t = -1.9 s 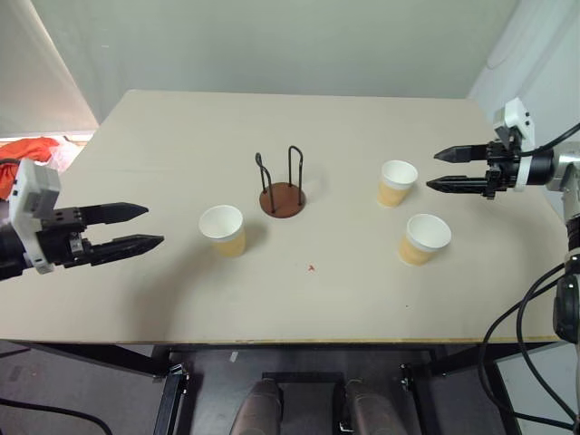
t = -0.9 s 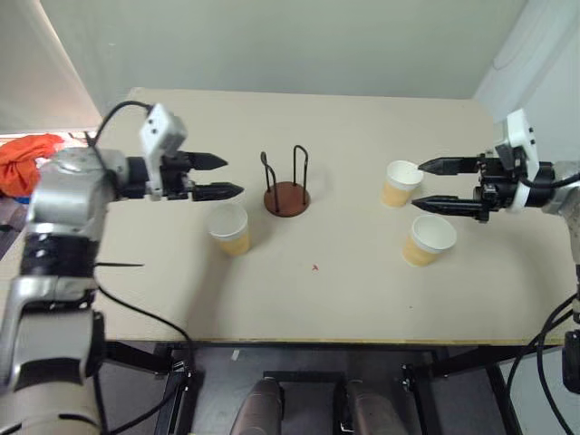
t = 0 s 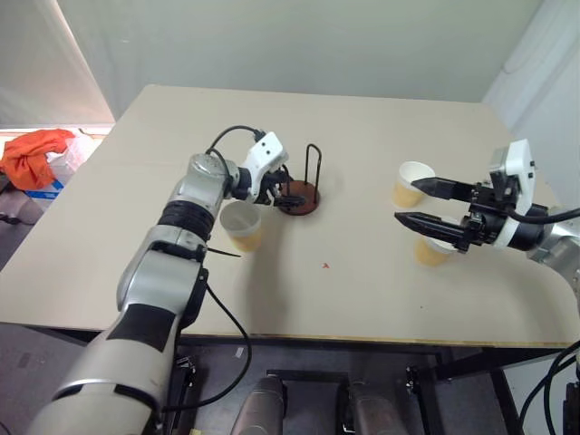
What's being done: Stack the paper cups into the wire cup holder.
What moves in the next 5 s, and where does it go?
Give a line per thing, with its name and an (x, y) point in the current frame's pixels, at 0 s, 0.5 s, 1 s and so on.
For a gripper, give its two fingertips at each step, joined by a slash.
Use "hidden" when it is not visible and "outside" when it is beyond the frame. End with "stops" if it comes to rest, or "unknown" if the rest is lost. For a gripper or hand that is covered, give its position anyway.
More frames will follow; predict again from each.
wire cup holder with wooden base: (298, 184) (297, 188) (331, 215) (336, 261) (336, 261) (335, 262) (333, 262) (327, 264) stops
yellow and white paper cup: (439, 241) (440, 243) (445, 246) (440, 240) (440, 240) (440, 239) (437, 233) (394, 149) (348, 215) (325, 237) (320, 249)
yellow and white paper cup: (412, 184) (414, 184) (416, 185) (412, 184) (412, 184) (411, 183) (408, 182) (401, 181) (400, 181) stops
yellow and white paper cup: (242, 227) (245, 227) (244, 231) (246, 227) (245, 226) (243, 228) (240, 229) (231, 232) stops
left gripper: (294, 179)/(305, 200) (300, 189)/(303, 193) (324, 216)/(326, 220) (330, 265)/(332, 269) (328, 246)/(326, 284) (279, 209)/(279, 261) (254, 189)/(259, 245) (242, 183)/(250, 238) (232, 183)/(242, 238) (231, 178)/(244, 230) (234, 146)/(256, 188)
right gripper: (411, 183)/(394, 215) (414, 179)/(397, 210) (411, 223)/(404, 261) (405, 253)/(401, 292) (419, 239)/(417, 277) (436, 225)/(433, 261) (440, 232)/(434, 248) (421, 153)/(400, 174) (368, 216)/(362, 234) (354, 224)/(361, 242) (380, 184)/(375, 208)

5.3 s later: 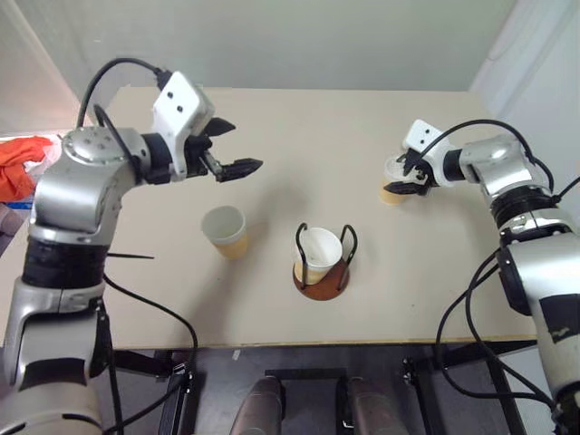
yellow and white paper cup: (397, 180) (382, 163) (364, 143) (341, 177) (334, 197) (326, 216) (322, 226) (322, 228) (324, 229) (322, 235) (323, 247)
left gripper: (236, 127)/(263, 162) (235, 142)/(256, 183) (230, 160)/(243, 205) (225, 185)/(232, 232) (221, 188)/(228, 234) (217, 191)/(224, 237) (217, 195)/(220, 240) (219, 197)/(221, 241) (218, 198)/(220, 241) (223, 194)/(224, 237) (227, 205)/(224, 246)
right gripper: (396, 160)/(383, 188) (387, 148)/(376, 167) (375, 133)/(369, 144) (354, 167)/(351, 181) (344, 178)/(344, 203) (335, 189)/(337, 226) (331, 190)/(336, 239) (325, 203)/(338, 252) (316, 218)/(338, 272) (319, 209)/(339, 261) (317, 184)/(328, 236)

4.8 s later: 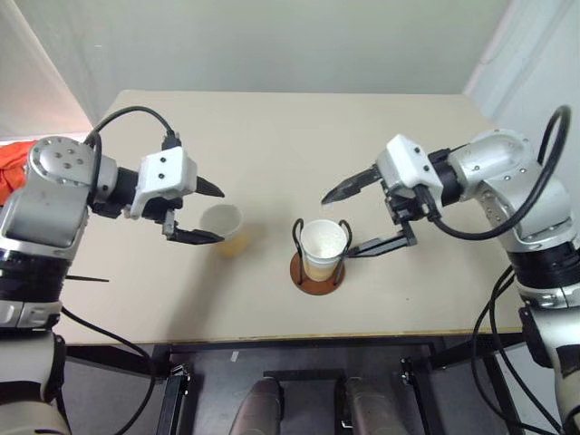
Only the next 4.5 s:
wire cup holder with wooden base: (319, 257) (321, 257) (324, 257) (327, 257) (331, 257) (339, 259) (333, 261) (332, 261) (327, 257) (324, 257)
yellow and white paper cup: (322, 256) (323, 256) (326, 255) (329, 254) (334, 255) (341, 257) (336, 259) (333, 259) (327, 256) (325, 256)
yellow and white paper cup: (323, 247) (324, 247) (327, 247) (331, 246) (336, 247) (343, 251) (338, 253) (335, 252) (328, 249) (326, 249)
yellow and white paper cup: (224, 230) (226, 230) (262, 208) (297, 186) (327, 199) (342, 232) (339, 244) (337, 244) (329, 241) (327, 241)
left gripper: (225, 196)/(225, 238) (230, 218)/(222, 256) (259, 201)/(259, 236) (287, 184)/(295, 216) (319, 190)/(319, 218) (344, 196)/(321, 226) (290, 182)/(275, 220) (183, 214)/(189, 248) (156, 218)/(171, 249) (159, 215)/(175, 246)
right gripper: (321, 203)/(341, 256) (312, 156)/(309, 208) (357, 180)/(352, 232) (403, 205)/(396, 257) (423, 217)/(411, 268) (430, 215)/(411, 266) (413, 196)/(401, 243) (402, 184)/(399, 221) (392, 192)/(391, 227) (392, 192)/(391, 227)

